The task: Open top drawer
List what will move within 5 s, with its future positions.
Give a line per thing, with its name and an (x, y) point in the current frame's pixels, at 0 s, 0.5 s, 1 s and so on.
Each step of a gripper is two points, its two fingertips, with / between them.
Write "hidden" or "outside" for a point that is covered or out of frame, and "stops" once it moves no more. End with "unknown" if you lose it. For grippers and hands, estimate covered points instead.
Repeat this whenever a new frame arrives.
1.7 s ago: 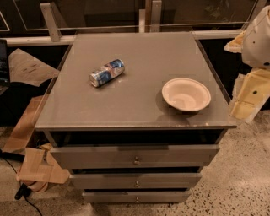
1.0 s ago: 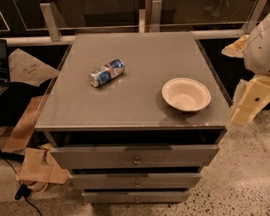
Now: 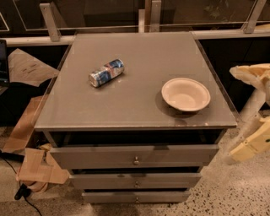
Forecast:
robot gripper with yellow fingers: (231, 70)/(226, 162) (214, 79)/(212, 167) (197, 87)/(199, 172) (195, 91)/(192, 177) (189, 102)/(178, 184) (182, 113)/(168, 184) (175, 125)/(165, 173) (169, 138)/(163, 159) (167, 146)/(165, 153) (166, 151)/(165, 156) (164, 157)/(162, 162)

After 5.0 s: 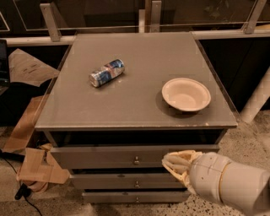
robot gripper with yellow fingers: (164, 157)/(162, 162) (164, 154)/(162, 158) (165, 150)/(163, 154) (165, 144)/(163, 148) (165, 140)/(163, 144) (164, 137)/(162, 141) (163, 134)/(161, 138) (162, 134)/(160, 138) (162, 135)/(159, 139) (159, 137)/(157, 141) (159, 138)/(157, 142)

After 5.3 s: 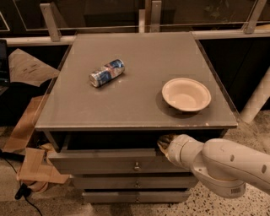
grey top drawer: (135, 157) (135, 157) (135, 158) (135, 161) (135, 164) (135, 166) (135, 166) (135, 167) (136, 169) (136, 172) (136, 175)
robot gripper with yellow fingers: (160, 138)/(158, 142) (161, 138)/(159, 142) (162, 139)/(160, 143) (165, 146)/(163, 150) (168, 153)/(165, 157) (170, 156)/(167, 161) (170, 153)/(167, 158) (172, 154)/(170, 159) (174, 156)/(172, 161) (176, 158)/(173, 164) (179, 163)/(176, 169)

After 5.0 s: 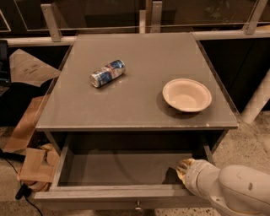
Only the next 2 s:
grey top drawer: (136, 175) (136, 178) (136, 180) (136, 181) (136, 182)
robot gripper with yellow fingers: (179, 163)/(176, 169) (184, 168)/(179, 176) (192, 163)/(178, 182) (202, 154)/(177, 186) (211, 144)/(176, 191)

